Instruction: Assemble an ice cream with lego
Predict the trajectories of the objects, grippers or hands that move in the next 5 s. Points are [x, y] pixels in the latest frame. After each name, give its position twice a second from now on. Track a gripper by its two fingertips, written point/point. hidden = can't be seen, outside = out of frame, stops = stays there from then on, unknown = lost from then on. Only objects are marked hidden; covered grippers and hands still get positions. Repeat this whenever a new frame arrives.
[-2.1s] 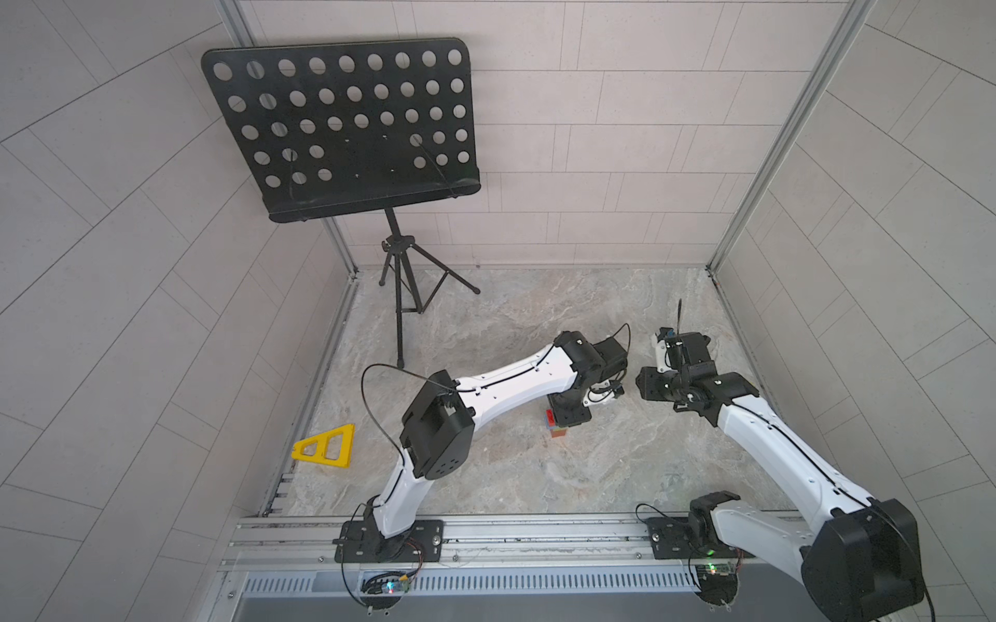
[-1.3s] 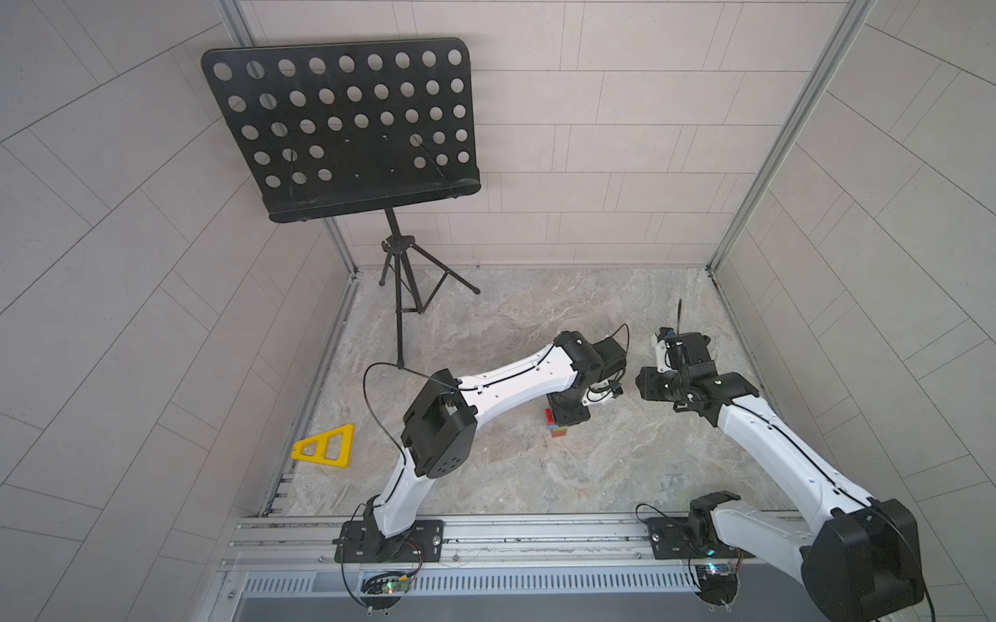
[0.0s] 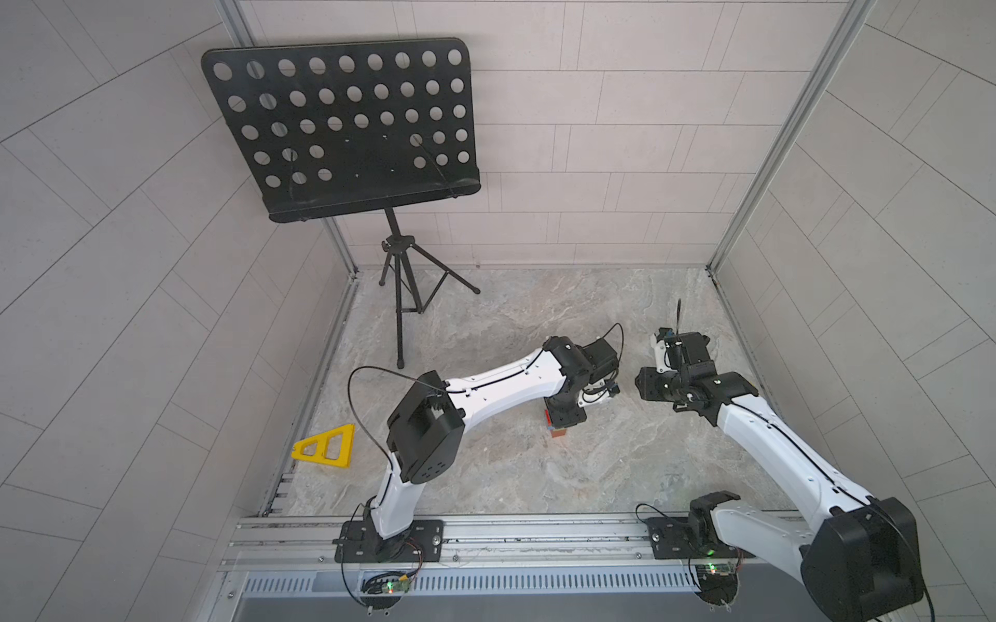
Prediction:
left gripper: [554, 409]/[560, 428] [554, 409]/[560, 428] [554, 409]/[560, 428] [553, 408]/[559, 427] [551, 404]/[558, 423] [542, 399]/[551, 419] [506, 398]/[518, 417] [496, 396]/[510, 412] [492, 393]/[507, 407] [488, 393]/[505, 407] [482, 389]/[495, 405]
right gripper: [637, 375]/[643, 400] [637, 375]/[643, 400] [637, 375]/[643, 400] [637, 375]/[643, 400] [636, 375]/[642, 400] [621, 374]/[628, 397] [576, 365]/[590, 388] [568, 368]/[584, 390] stops

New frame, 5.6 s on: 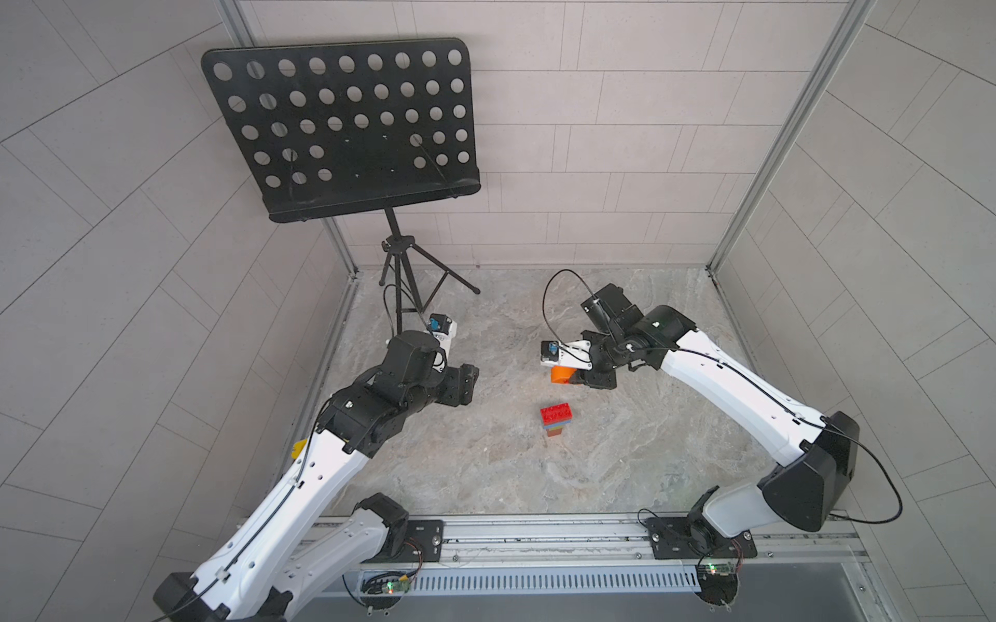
orange rounded lego brick: [565, 373] [557, 392] [552, 407] stops
right gripper: [570, 364]/[571, 383] [563, 382]/[566, 399] [557, 397]/[562, 412] stops

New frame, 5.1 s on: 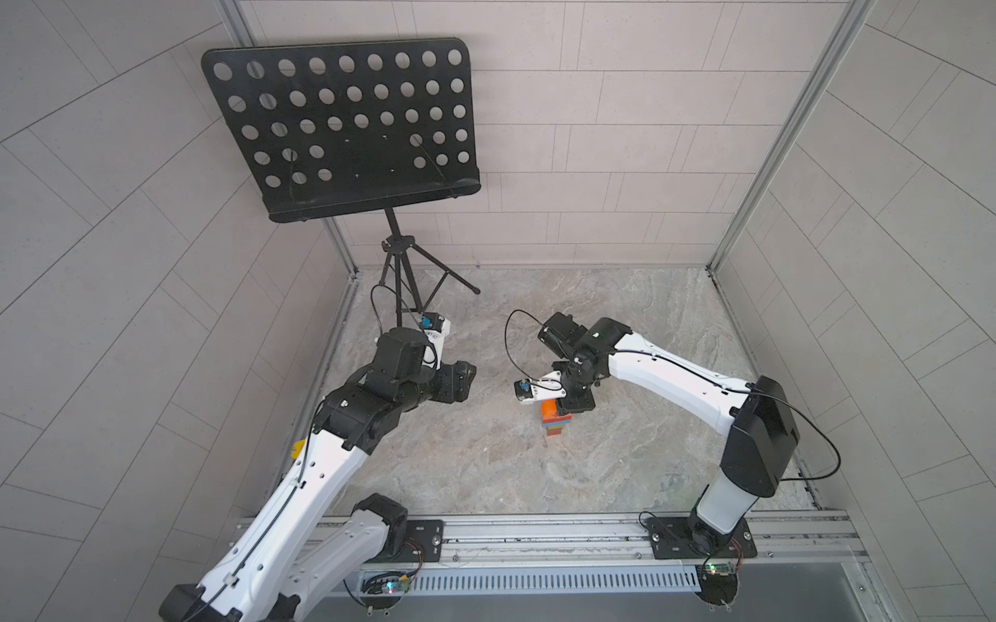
left gripper: [472, 367]/[464, 400] [473, 367]/[465, 400] [473, 367]/[465, 400] [473, 367]/[465, 400] [473, 367]/[465, 400] [473, 367]/[465, 400] [475, 366]/[466, 399] [507, 389]/[493, 426] [507, 428]/[545, 449] [527, 445]/[575, 456] [532, 453]/[582, 460]
right gripper: [554, 398]/[559, 414] [554, 400]/[559, 415] [555, 401]/[560, 416] [555, 400]/[560, 416] [554, 400]/[559, 415] [555, 404]/[560, 420] [558, 400]/[561, 418] [571, 390]/[590, 411] [597, 381]/[625, 412] [606, 378]/[630, 411] [607, 375]/[630, 408]

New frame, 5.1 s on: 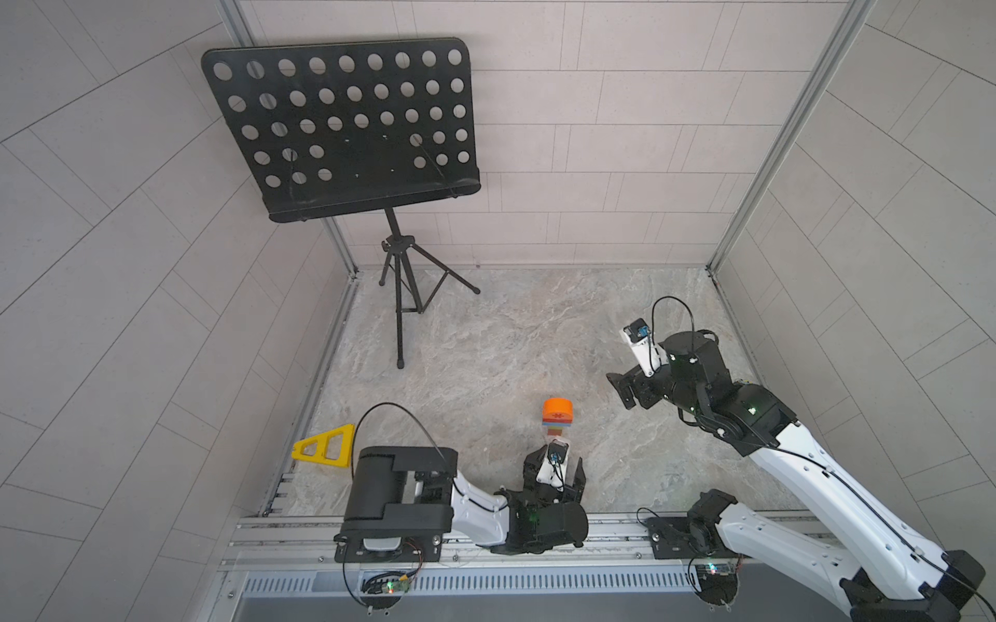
red lego brick: [557, 415] [557, 415] [557, 415] [557, 414] [557, 408] [563, 409] hidden hidden hidden [520, 379] [520, 379]
orange rounded lego brick: [557, 407] [557, 407] [557, 407] [557, 405] [557, 398] [563, 400] hidden [524, 365] stops
lego stack with blue brick: [556, 423] [556, 423] [556, 423] hidden hidden hidden hidden [520, 395] stops
left gripper: [532, 454]/[582, 460] [528, 438]/[571, 446] [529, 427]/[571, 435] [531, 420]/[570, 429] [539, 420]/[565, 426] [535, 418]/[559, 424] [514, 408]/[537, 410] [505, 401]/[531, 402] [503, 404]/[530, 406] [489, 406]/[537, 411] [456, 384]/[508, 390]

